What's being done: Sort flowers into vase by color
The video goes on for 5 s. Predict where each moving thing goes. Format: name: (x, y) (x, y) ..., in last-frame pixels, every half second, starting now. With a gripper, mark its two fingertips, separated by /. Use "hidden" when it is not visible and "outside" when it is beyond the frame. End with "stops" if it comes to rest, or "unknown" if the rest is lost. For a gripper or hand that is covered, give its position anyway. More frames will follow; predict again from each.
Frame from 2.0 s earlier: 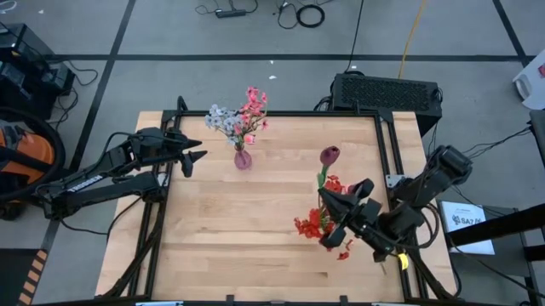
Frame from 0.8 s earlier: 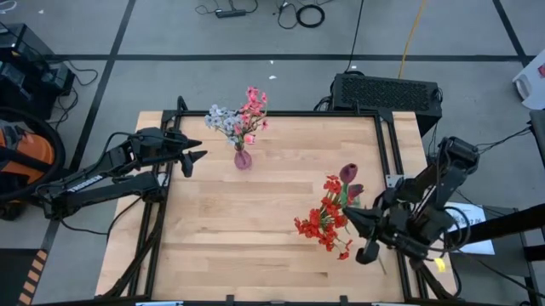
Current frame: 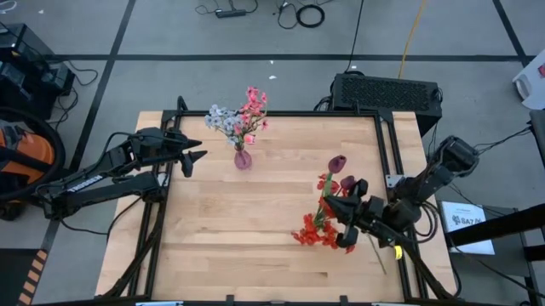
dark purple tulip: (331, 179) (316, 195) (315, 197) (314, 198) (318, 200) (320, 201) (320, 200) (312, 203) (304, 206) (303, 209) (307, 211)
red flower sprays: (324, 218) (320, 218) (317, 217) (316, 216) (314, 214) (307, 213) (302, 211) (298, 210) (294, 209) (291, 210) (294, 213)
robot's right gripper: (325, 197)/(325, 197) (314, 207)/(314, 207) (312, 208)/(312, 208) (313, 208)/(313, 208) (315, 210)/(315, 210) (314, 211)/(314, 211) (311, 209)/(311, 209) (303, 210)/(303, 210) (299, 213)/(299, 212) (295, 219)/(297, 214) (302, 216)/(305, 209)

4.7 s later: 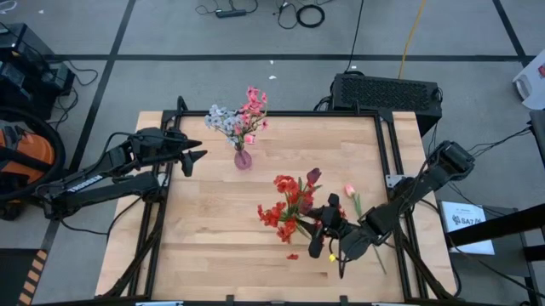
dark purple tulip: (304, 211) (308, 211) (312, 210) stops
pink tulip: (363, 220) (363, 220) (363, 220) (363, 220) (363, 220) (363, 220) (363, 220) (364, 220) (364, 219) (351, 189) (333, 152)
red flower sprays: (290, 211) (297, 215) (301, 218) stops
robot's left gripper: (202, 143)/(207, 151) (202, 143)/(207, 151) (202, 143)/(207, 151) (202, 143)/(207, 151) (202, 143)/(207, 151) (202, 143)/(207, 151) (202, 143)/(207, 151) (202, 144)/(207, 152) (202, 144)/(207, 152) (204, 143)/(208, 152) (213, 140)/(215, 150)
robot's right gripper: (296, 218)/(299, 211) (304, 216)/(305, 210) (307, 217)/(308, 211) (317, 212)/(317, 206) (326, 195)/(326, 191) (347, 165)/(348, 164) (357, 190)/(359, 189) (355, 210)/(362, 207) (358, 210)/(361, 209) (342, 182)/(343, 182) (337, 123)/(337, 123)

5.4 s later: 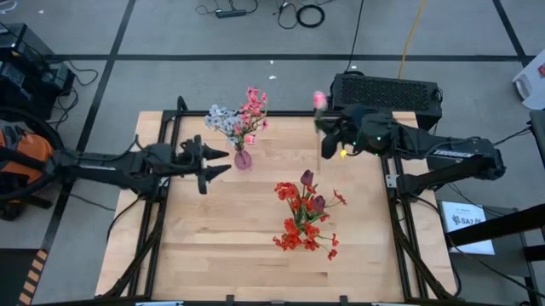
pink tulip: (319, 122) (290, 149) (268, 168) (267, 171) (261, 167) (252, 161) (224, 145) (207, 132) (209, 127) (218, 128) (232, 134)
robot's left gripper: (228, 153)/(230, 165) (247, 160)/(250, 173) (257, 161)/(260, 175) (270, 167)/(272, 181) (271, 175)/(271, 176) (268, 174)/(268, 174) (226, 143)/(226, 143) (211, 133)/(211, 133) (213, 126)/(213, 126) (225, 128)/(225, 128) (235, 135)/(235, 136)
robot's right gripper: (318, 121)/(318, 121) (283, 144)/(283, 144) (264, 169)/(264, 169) (264, 171)/(264, 170) (264, 171)/(264, 171) (267, 166)/(267, 160) (319, 138)/(321, 135) (328, 164)/(329, 164) (333, 173)/(333, 173) stops

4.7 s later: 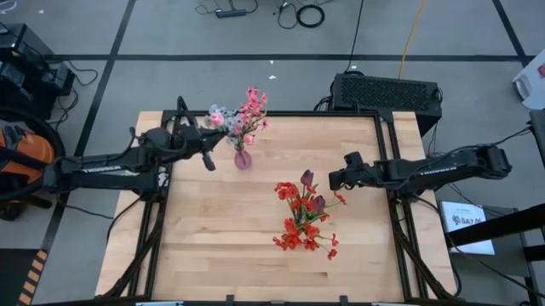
pink tulip: (223, 129) (238, 137) (236, 139) (235, 141) (233, 142) stops
robot's left gripper: (227, 129)/(228, 129) (238, 138)/(238, 139) (239, 142)/(239, 142) (238, 141)/(239, 144) (234, 141)/(237, 150) (222, 145)/(225, 156) (224, 172)/(224, 183) (220, 176)/(219, 187) (214, 176)/(212, 187) stops
robot's right gripper: (333, 174)/(333, 174) (330, 175)/(330, 175) (330, 176)/(330, 176) (330, 176)/(330, 176) (328, 176)/(328, 176) (328, 176)/(328, 176) (328, 176)/(328, 176) (328, 176)/(328, 176) (328, 176)/(328, 176) (326, 176)/(326, 176) (321, 181)/(321, 181)

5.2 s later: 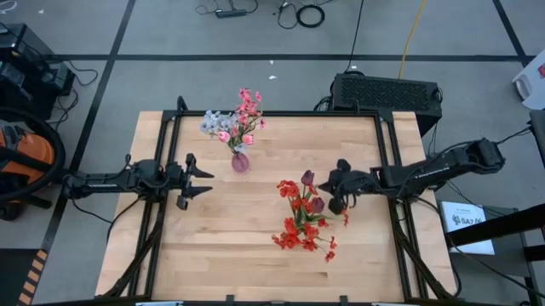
robot's right gripper: (319, 187)/(319, 187) (326, 198)/(326, 198) (334, 184)/(334, 184) (343, 174)/(343, 174) stops

